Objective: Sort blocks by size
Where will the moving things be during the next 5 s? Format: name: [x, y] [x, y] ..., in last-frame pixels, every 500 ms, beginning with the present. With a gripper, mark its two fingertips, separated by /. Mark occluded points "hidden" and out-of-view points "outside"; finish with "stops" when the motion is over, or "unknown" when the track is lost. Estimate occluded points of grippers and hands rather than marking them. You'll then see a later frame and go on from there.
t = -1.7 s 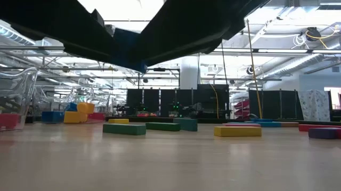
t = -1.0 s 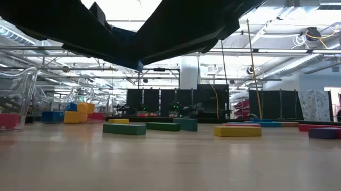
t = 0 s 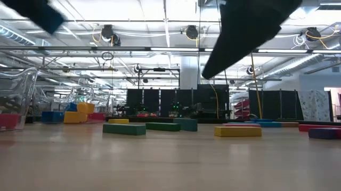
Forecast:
robot's left gripper: [55, 29]/[49, 22] outside outside [3, 50]/outside [87, 41]/[86, 39] [143, 40]/[147, 38] [168, 72]/[172, 71] [167, 73]/[172, 73] [168, 73]/[173, 72] [164, 77]/[168, 77] [164, 77]/[168, 77]
robot's right gripper: [205, 76]/[209, 75] [235, 93]/[234, 85] [255, 99]/[251, 89] [256, 87]/[256, 78] [257, 83]/[259, 80] [261, 95]/[268, 92] [248, 99]/[255, 99] [262, 110]/[262, 110] [249, 106]/[249, 106] [252, 100]/[252, 100] [259, 101]/[259, 101]

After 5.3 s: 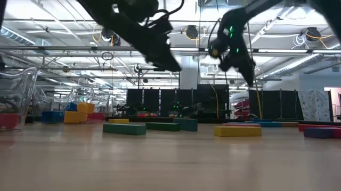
purple block: [319, 133] [319, 133] [319, 133] [319, 133] [319, 133] [319, 133] [319, 133] [318, 133] [313, 132] [308, 132] [303, 132]
red block: [337, 133] [337, 133] [337, 133] [337, 133] [337, 133] [337, 133] [337, 133] [336, 133] [333, 133] [328, 133] [324, 132]
robot's left gripper: [176, 72]/[180, 71] [208, 73]/[213, 70] [209, 76]/[215, 73] [192, 58]/[198, 54] [174, 11]/[177, 0] [161, 6]/outside [161, 8]/outside [160, 11]/[161, 1] [160, 11]/[161, 3] stops
robot's right gripper: [254, 85]/[254, 85] [280, 64]/[280, 64] [243, 85]/[243, 85] [240, 92]/[240, 92] [252, 102]/[252, 102] [259, 119]/[259, 119] [261, 116]/[261, 116] [263, 117]/[263, 117] [257, 118]/[257, 118] [272, 113]/[272, 113] [263, 100]/[263, 100]

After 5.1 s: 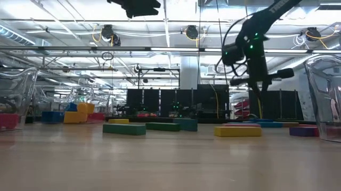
blue block: [261, 121] [261, 121] [259, 122] [235, 122] [216, 123] [216, 123] [214, 119] [189, 80] [179, 34] [177, 20] [176, 17]
robot's left gripper: [159, 13]/[161, 6] [158, 15]/[161, 8] [157, 19]/[159, 12] [158, 15]/[160, 8] [156, 21]/[159, 12] [150, 33]/[155, 24] [145, 39]/[151, 32] [151, 43]/[155, 38] [169, 22]/[172, 20] [173, 20]/[178, 19] [175, 16]/[181, 15]
robot's right gripper: [264, 103]/[264, 103] [266, 117]/[266, 117] [265, 120]/[265, 120] [237, 120]/[237, 120] [214, 101]/[216, 101] [203, 112]/[219, 113] [209, 127]/[219, 126] [184, 84]/[188, 88] [174, 31]/[176, 38] [172, 15]/[173, 23] [172, 10]/[172, 18]

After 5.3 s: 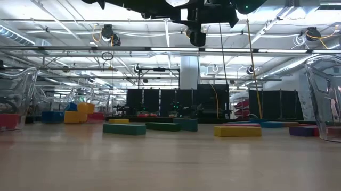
blue block: [175, 15] [162, 17] [112, 20] hidden hidden hidden hidden hidden hidden hidden hidden
robot's left gripper: [177, 15]/[180, 14] [170, 16]/[174, 14] [122, 27]/[124, 22] [39, 35]/[37, 25] outside outside [46, 45]/[43, 32] [69, 41]/[69, 29] [78, 45]/[76, 37] [79, 47]/[78, 39] [79, 47]/[78, 39]
robot's right gripper: [172, 10]/[172, 18] [173, 4]/[174, 24] [187, 19]/[193, 41] [202, 48]/[214, 63] [211, 61]/[226, 70] [203, 81]/[221, 87] [207, 101]/[227, 104] [227, 113]/[249, 111] [243, 117]/[263, 115] [248, 118]/[265, 118] [247, 125]/[263, 124]

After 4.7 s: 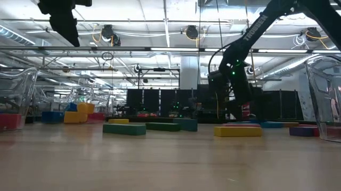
blue block: [251, 123] [251, 123] [245, 111] [210, 69] [180, 31] [171, 7] [168, 1] [165, 1] [159, 2] [153, 3] [67, 22]
robot's left gripper: [79, 47]/[78, 39] [80, 48]/[80, 40] [93, 45]/[94, 36] [119, 32]/[121, 25] [142, 24]/[148, 16] [160, 8]/[164, 1] outside outside outside [161, 5]/outside [85, 31]/[86, 20]
robot's right gripper: [245, 125]/[262, 125] [250, 124]/[260, 124] [246, 112]/[252, 112] [204, 76]/[210, 80] [172, 22]/[174, 30] outside/[166, 5] outside/[165, 2] outside outside/[165, 1] outside/[169, 10] [178, 52]/[187, 63]

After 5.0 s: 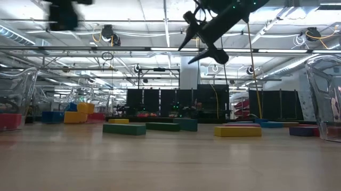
blue block: [67, 22] [4, 32] hidden hidden hidden hidden hidden hidden hidden hidden hidden
blue block: [261, 121] [261, 121] [261, 121] [261, 121] [261, 121] [261, 121] [261, 121] [261, 121] [261, 121] [255, 117] [226, 94]
purple block: [302, 132] [302, 132] [302, 132] [302, 132] [302, 132] [302, 132] [287, 130] [271, 129] stops
red block: [323, 132] [323, 132] [323, 132] [323, 132] [323, 132] [323, 132] [307, 131] [292, 130] stops
clear plastic container: [326, 98] [326, 98] [326, 98] [326, 98] [326, 98] [326, 98] [321, 98] [317, 98] stops
robot's left gripper: [85, 31]/[86, 20] [4, 39]/outside outside outside [36, 54]/[30, 42] [42, 54]/[41, 43] [44, 54]/[45, 44] [42, 54]/[46, 43] [43, 54]/[49, 44] [41, 54]/[48, 43] [49, 54]/[55, 44]
robot's right gripper: [178, 52]/[187, 63] [177, 77]/[189, 86] [183, 99]/[197, 106] [200, 102]/[211, 107] [243, 108]/[253, 109] [256, 112]/[267, 112] [255, 119]/[266, 118] [260, 118]/[270, 118] [257, 120]/[268, 119] [259, 126]/[270, 125] [244, 117]/[250, 117]

